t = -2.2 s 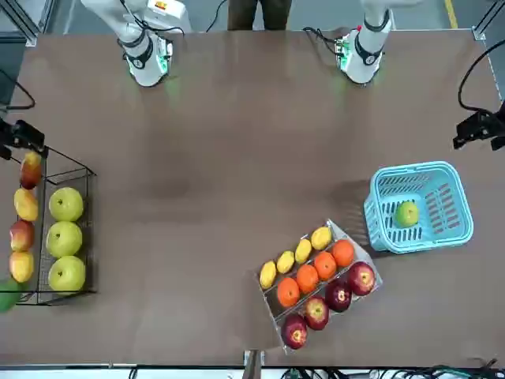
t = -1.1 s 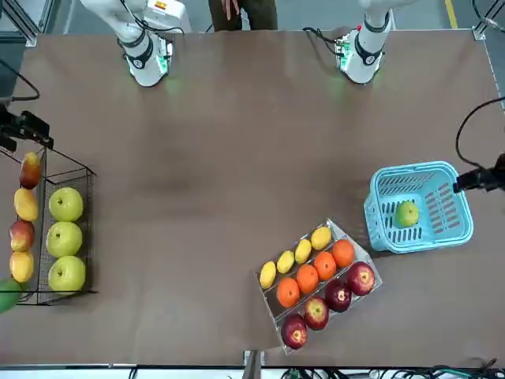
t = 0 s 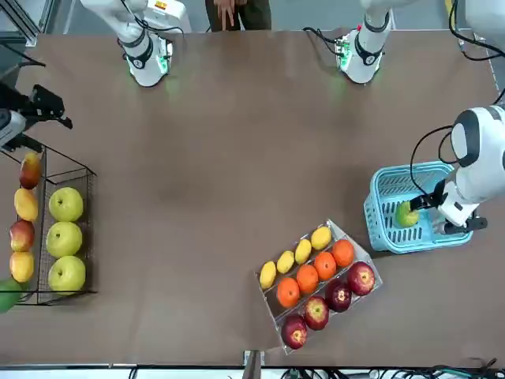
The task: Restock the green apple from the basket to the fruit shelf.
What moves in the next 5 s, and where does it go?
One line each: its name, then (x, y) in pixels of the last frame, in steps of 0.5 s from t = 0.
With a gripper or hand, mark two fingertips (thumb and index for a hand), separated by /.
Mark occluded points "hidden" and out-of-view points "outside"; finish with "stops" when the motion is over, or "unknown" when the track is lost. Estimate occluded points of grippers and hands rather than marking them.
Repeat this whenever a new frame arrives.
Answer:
green apple: (407, 214) (407, 214) (407, 214) (407, 214) (407, 214) (407, 214) (408, 215) (408, 217) (419, 211) (436, 202) (395, 197)
left gripper: (72, 128)/(41, 152) (85, 128)/(64, 165) (95, 144)/(84, 186) (112, 160)/(103, 203) (124, 170)/(117, 213) (144, 179)/(140, 222) (157, 174)/(154, 215) (169, 169)/(168, 209) (176, 167)/(175, 207) (179, 167)/(176, 207) (186, 169)/(181, 209)
right gripper: (408, 208)/(428, 205) (405, 204)/(424, 200) (401, 202)/(420, 198) (398, 201)/(417, 198) (398, 203)/(417, 201) (398, 209)/(417, 205) (398, 211)/(418, 207) (398, 213)/(419, 209) (409, 209)/(430, 205) (426, 200)/(448, 195) (388, 197)/(407, 190)
human hand on the left: (233, 24)/(224, 30) (232, 26)/(225, 31) (233, 25)/(226, 31) (233, 24)/(227, 31) (234, 24)/(228, 30) (234, 24)/(229, 31) (236, 24)/(231, 31) (238, 24)/(234, 31) (246, 22)/(242, 31) (259, 19)/(253, 30) (262, 13)/(258, 28)
human hand on the right: outside (237, 2)/(236, 7) (238, 2)/(238, 6) outside (239, 1)/(239, 6) (239, 2)/(238, 8) (242, 3)/(241, 9) (244, 4)/(244, 11) (251, 10)/(254, 16) (261, 20)/(267, 25) (271, 25)/(277, 30)

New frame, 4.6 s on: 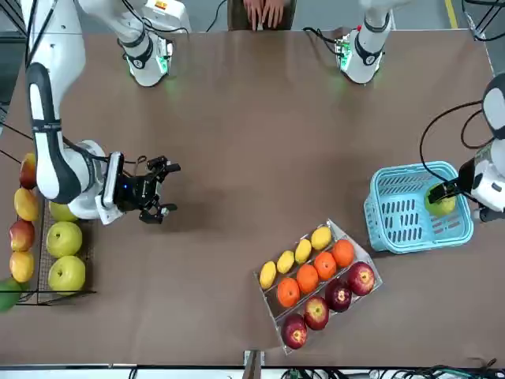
green apple: (440, 200) (383, 197) (328, 193) (266, 185) (227, 184) (215, 184) (211, 180) (209, 176) (195, 177) (180, 179) (160, 182)
left gripper: (180, 167)/(177, 208) (187, 169)/(182, 209) (180, 174)/(177, 215) (193, 170)/(191, 209) (206, 164)/(205, 204) (212, 161)/(210, 201) (215, 159)/(214, 198) (216, 159)/(217, 193) (202, 160)/(203, 195) (187, 161)/(189, 197) (167, 164)/(170, 201)
right gripper: (429, 198)/(451, 193) (378, 197)/(396, 189) (323, 191)/(341, 184) (259, 182)/(278, 175) (219, 180)/(237, 174) (207, 180)/(225, 174) (203, 175)/(220, 170) (200, 172)/(219, 167) (231, 179)/(251, 169) (261, 185)/(284, 171) (313, 193)/(338, 177)
human hand on the left: (261, 19)/(255, 30) (262, 12)/(259, 28) (264, 11)/(261, 28) (265, 9)/(262, 24) outside outside outside (269, 3)/(266, 10) (268, 4)/(267, 12) stops
human hand on the right: (263, 22)/(270, 27) (273, 25)/(279, 31) (274, 26)/(281, 32) (274, 23)/(279, 30) (271, 9)/(275, 15) outside outside (273, 2)/(275, 6) stops

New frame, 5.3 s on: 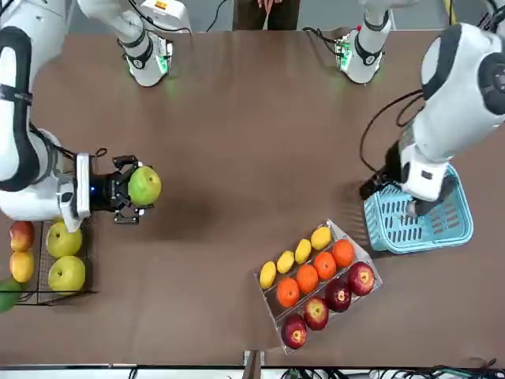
green apple: (144, 186) (124, 193) (94, 193) (58, 189) (22, 185) (0, 178) hidden hidden hidden hidden hidden
left gripper: (151, 167)/(154, 206) (128, 173)/(132, 215) (95, 171)/(101, 216) (63, 167)/(62, 212) (30, 163)/(23, 208) outside outside outside outside outside outside
right gripper: (363, 197)/(391, 183) (387, 178)/(418, 169) (410, 159)/(445, 156) (418, 153)/(455, 150) (427, 147)/(464, 144) (431, 145)/(469, 143) stops

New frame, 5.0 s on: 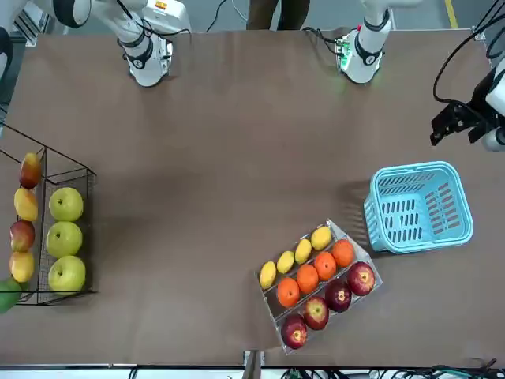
left gripper: outside outside outside outside outside outside outside (61, 148)/(28, 144) (67, 156)/(33, 155) stops

